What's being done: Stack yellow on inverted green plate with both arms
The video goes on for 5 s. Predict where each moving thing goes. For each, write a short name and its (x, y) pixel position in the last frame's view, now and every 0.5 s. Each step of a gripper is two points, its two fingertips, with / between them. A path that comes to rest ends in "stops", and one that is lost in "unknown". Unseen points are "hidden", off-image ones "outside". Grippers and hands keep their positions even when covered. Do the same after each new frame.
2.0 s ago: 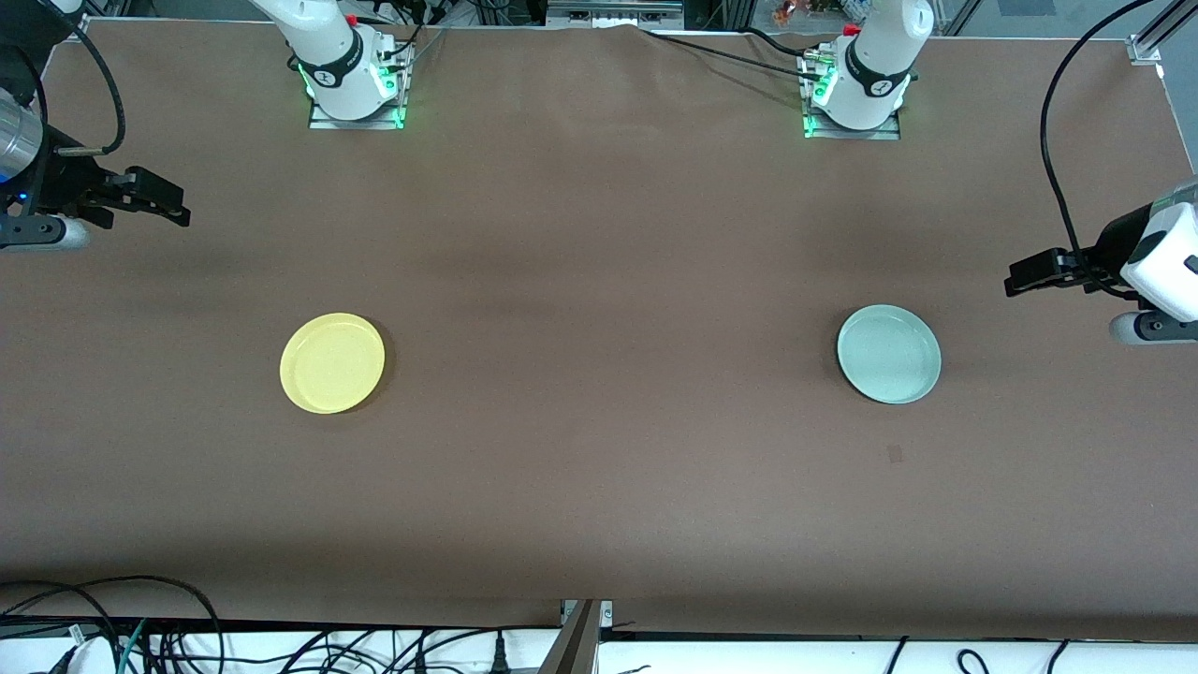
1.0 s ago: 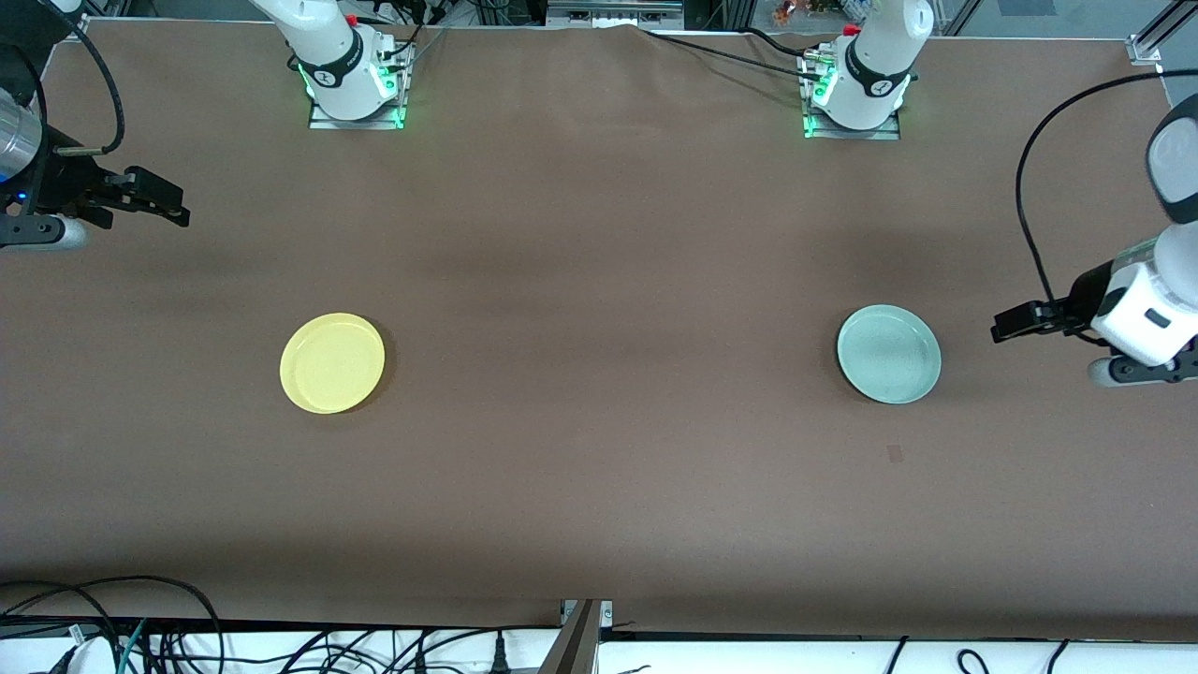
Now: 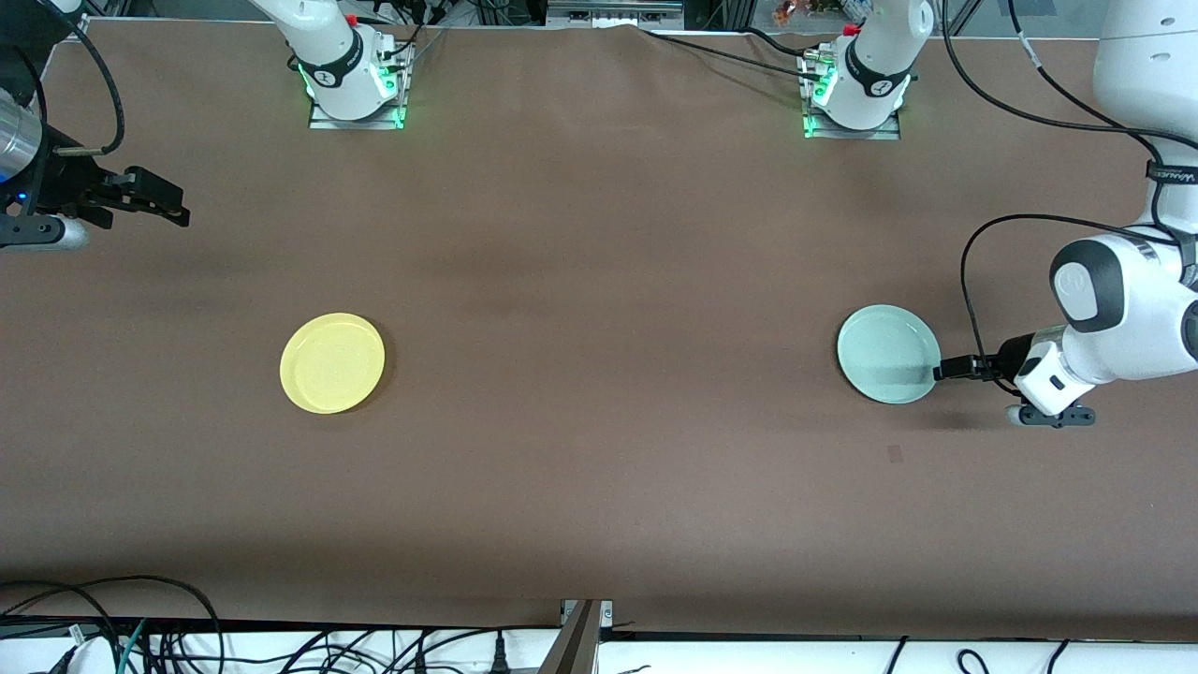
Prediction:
pale green plate: (889, 354) (889, 354) (886, 354) (884, 354) (884, 363) (878, 375) (858, 397) (829, 427) (776, 436) (721, 413) (689, 393)
robot's left gripper: (936, 375)/(981, 376) (927, 372)/(968, 376) (921, 367)/(949, 370) (930, 366)/(936, 366) (932, 365)/(933, 365) (934, 372)/(935, 373) (924, 398)/(925, 398) (897, 428)/(898, 429) (813, 438)/(814, 438) (739, 391)/(739, 391) (702, 367)/(703, 367)

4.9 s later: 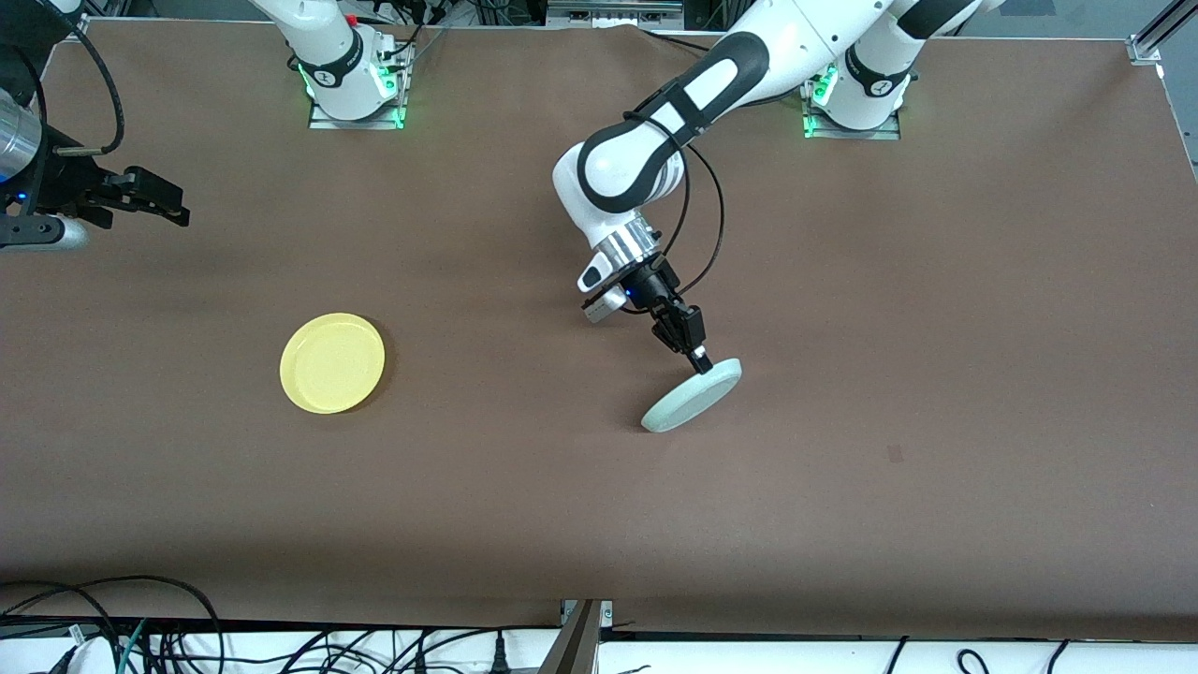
pale green plate: (691, 395) (682, 382) (675, 367) (690, 400) stops
yellow plate: (331, 363) (331, 363) (331, 363) (331, 363) (331, 363) (331, 363) (331, 363) (331, 363) (333, 364) (358, 374) (492, 370)
robot's left gripper: (708, 372)/(709, 371) (690, 350)/(691, 350) (668, 316)/(676, 315) (628, 308)/(667, 311) (641, 331)/(694, 329) (743, 372)/(802, 366) (893, 383)/(954, 375) (986, 335)/(1055, 328) (1019, 304)/(1091, 297) stops
robot's right gripper: (112, 221)/(183, 220) (113, 221)/(183, 219) (113, 221)/(183, 219) (113, 221)/(183, 219) (106, 221)/(176, 221) (106, 248)/(174, 249) (151, 316)/(213, 318) (226, 366)/(277, 367) (271, 370)/(294, 370) (299, 368)/(301, 368) (408, 360)/(409, 359)

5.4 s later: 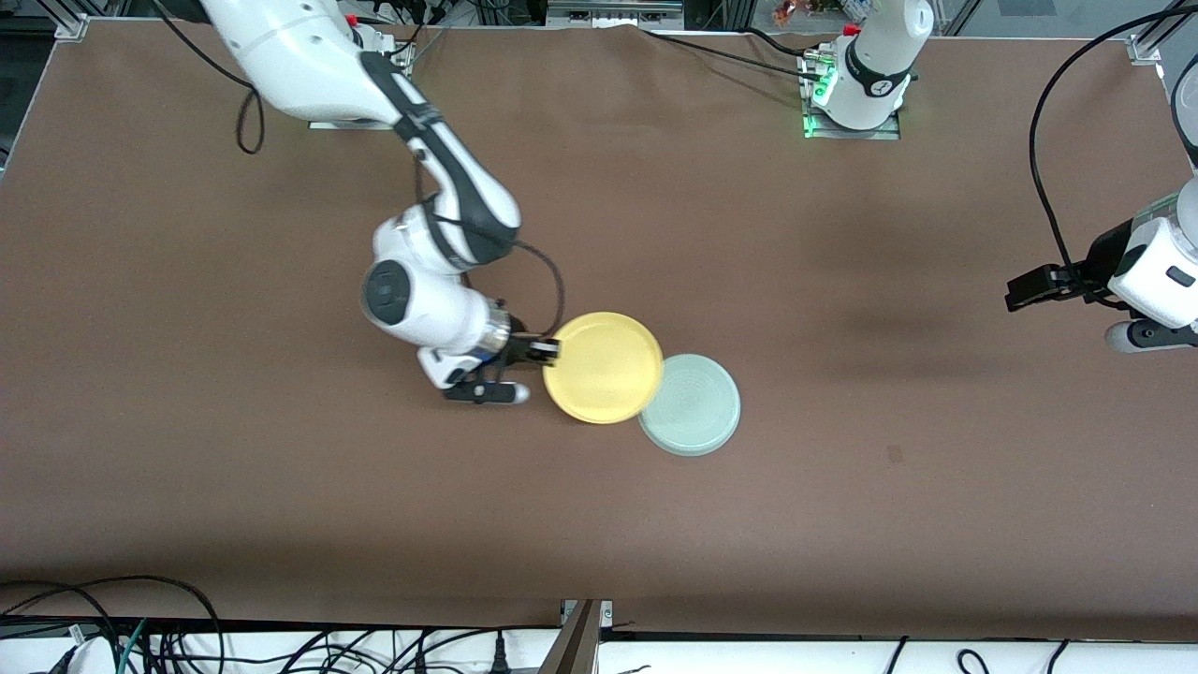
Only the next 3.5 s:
yellow plate: (603, 367) (671, 373) (683, 390) (689, 396) stops
robot's right gripper: (547, 363)/(548, 363) (619, 365)/(620, 365) (632, 379)/(633, 380) (641, 383)/(642, 384) (631, 382)/(654, 386) (600, 371)/(648, 377) (423, 341)/(482, 345) (240, 296)/(312, 293)

